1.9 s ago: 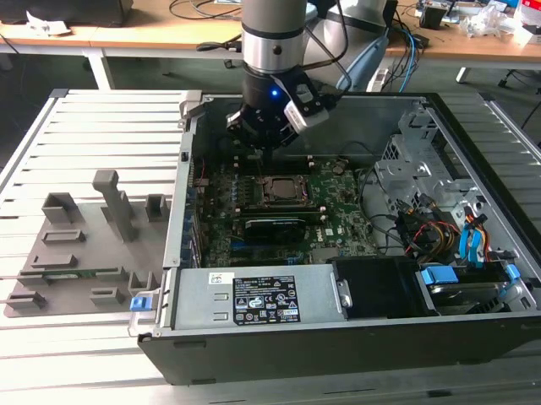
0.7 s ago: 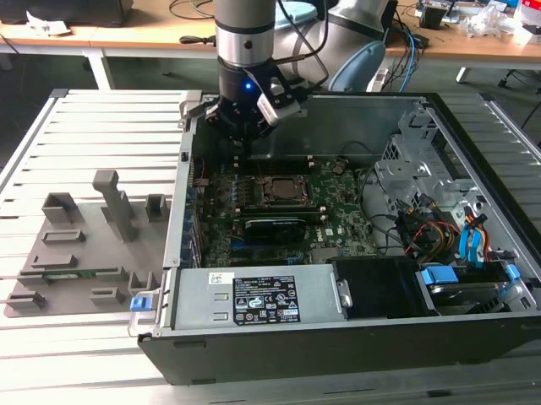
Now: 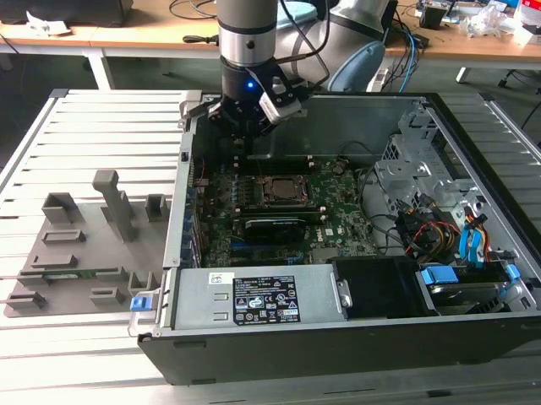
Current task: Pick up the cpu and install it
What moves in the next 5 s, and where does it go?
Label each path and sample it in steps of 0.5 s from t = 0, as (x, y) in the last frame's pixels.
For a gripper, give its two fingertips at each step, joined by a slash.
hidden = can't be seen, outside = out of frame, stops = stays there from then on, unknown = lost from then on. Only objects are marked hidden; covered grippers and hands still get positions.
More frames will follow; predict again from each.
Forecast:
thin metal socket lever: (260, 167) (264, 165) (268, 164) (271, 166) (275, 167) (279, 169) stops
gripper: (249, 157)/(249, 157) (254, 157)/(254, 157) (259, 158)/(259, 158) (264, 158)/(264, 158) (272, 160)/(272, 160) (273, 163)/(272, 163) (273, 165)/(272, 165) (273, 165)/(272, 165) (273, 166)/(272, 166) stops

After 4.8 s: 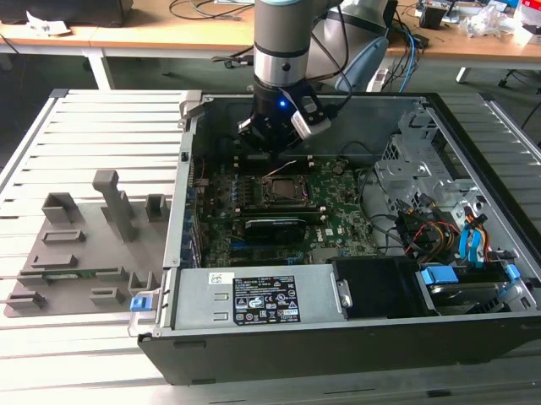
gripper: (272, 169)/(272, 169) (272, 171)/(272, 171) (275, 171)/(275, 171) (281, 176)/(280, 176) (285, 179)/(285, 179) (288, 179)/(288, 179) (289, 177)/(289, 177) (290, 175)/(289, 175) (290, 179)/(290, 179) (292, 186)/(291, 186) (292, 188)/(292, 188)

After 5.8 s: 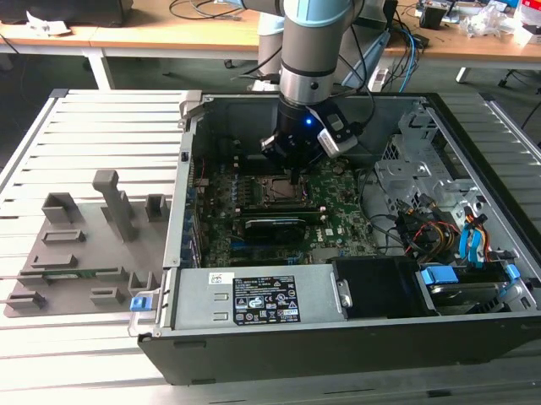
gripper: (293, 185)/(292, 185) (293, 182)/(293, 182) (293, 179)/(293, 179) (294, 177)/(293, 177) (294, 173)/(294, 174) (295, 167)/(295, 167) (296, 162)/(296, 162) (296, 162)/(296, 162) (296, 162)/(296, 162) (296, 163)/(296, 164) (297, 168)/(297, 168)

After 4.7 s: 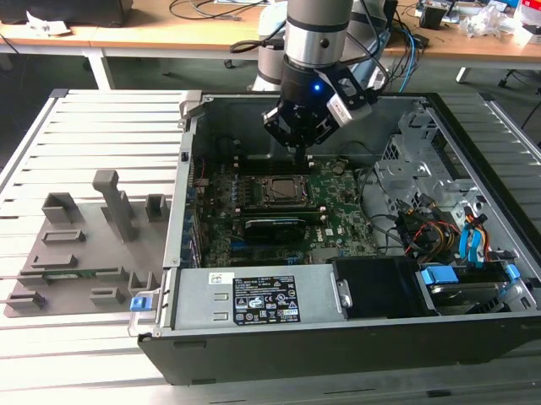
gripper: (296, 165)/(296, 165) (297, 170)/(297, 170) (298, 172)/(297, 172) (298, 174)/(298, 174) (298, 176)/(298, 176) (298, 174)/(297, 174) (299, 182)/(298, 182) (299, 188)/(298, 188) (296, 190)/(296, 190) stops

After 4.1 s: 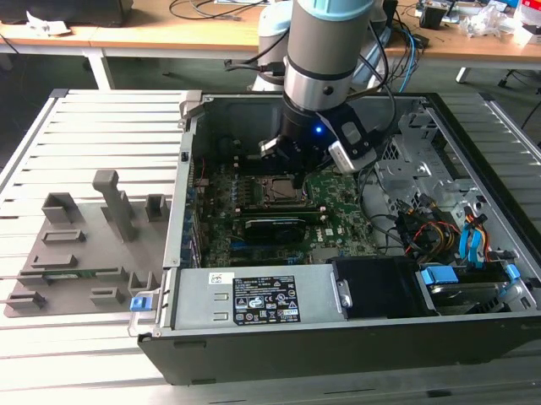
thin metal socket lever: (301, 191) (298, 192) (295, 193) (292, 194) (289, 196) (286, 199) (285, 202) stops
gripper: (296, 190)/(296, 190) (296, 192)/(295, 192) (294, 194)/(294, 194) (286, 197)/(286, 197) (278, 198)/(277, 198) (272, 202)/(272, 202) (266, 205)/(266, 205) (262, 209)/(262, 209) stops

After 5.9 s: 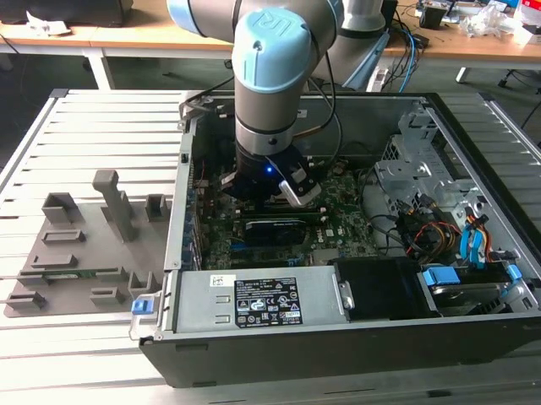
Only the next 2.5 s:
gripper: (259, 210)/(259, 210) (260, 209)/(259, 209) (263, 201)/(263, 201) (273, 198)/(273, 198) (277, 187)/(276, 187) (278, 184)/(277, 184)

